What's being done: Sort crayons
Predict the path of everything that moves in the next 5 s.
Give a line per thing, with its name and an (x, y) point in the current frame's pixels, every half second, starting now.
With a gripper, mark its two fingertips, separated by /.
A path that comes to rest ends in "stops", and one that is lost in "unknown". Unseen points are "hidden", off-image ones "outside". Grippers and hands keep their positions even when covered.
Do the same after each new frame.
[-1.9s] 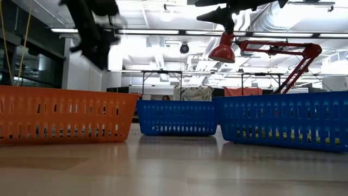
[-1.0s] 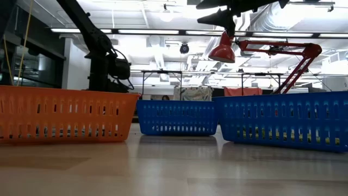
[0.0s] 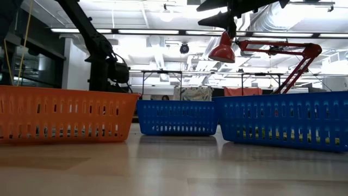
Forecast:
reddish-brown crayon: hidden hidden (144, 39) (146, 20) (154, 25) (163, 35) (171, 56) (177, 83) (182, 99) hidden hidden
robot's left gripper: (93, 124)/(93, 124) (116, 96)/(116, 96) (147, 27)/(147, 27) (148, 18)/(148, 18) (148, 16)/(148, 16) (154, 21)/(154, 21) (178, 66)/(178, 66) (180, 100)/(179, 100) (179, 99)/(178, 101) (174, 77)/(174, 80) (161, 36)/(165, 29)

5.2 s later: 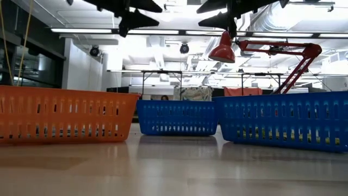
robot's left gripper: (159, 24)/(162, 13) (152, 3)/outside (152, 3)/outside (152, 5)/outside (150, 13)/(151, 4) (150, 13)/(151, 4) (150, 13)/(151, 4) (149, 0)/outside outside outside outside
robot's right gripper: (196, 14)/(199, 24) (195, 7)/(197, 17) (195, 8)/(197, 19) (206, 35)/(211, 44) (263, 92)/(270, 92) (273, 123)/(280, 122) (278, 133)/(281, 132) (284, 117)/(284, 117) (222, 82)/(222, 82) (185, 8)/(185, 8) outside

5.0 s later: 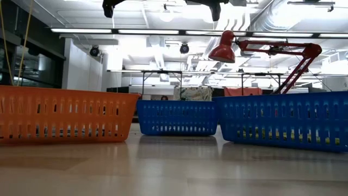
robot's right gripper: outside outside (184, 4)/(184, 4) (179, 60)/(179, 60) (185, 104)/(186, 104) (185, 108)/(186, 109) (181, 105)/(187, 108) (191, 70)/(196, 74) (220, 46)/(224, 57) outside outside

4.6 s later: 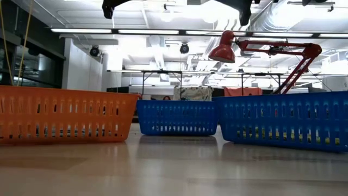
robot's left gripper: outside outside outside (106, 1)/(106, 1) (98, 14)/(98, 14) (99, 40)/(99, 40) (97, 58)/(97, 58) stops
robot's right gripper: outside outside outside/(214, 1) outside/(214, 4) outside/(215, 9) outside/(215, 12) (224, 5)/(223, 19) (279, 13)/(274, 22) (273, 23)/(269, 28) (278, 28)/(278, 28) (276, 43)/(276, 43)

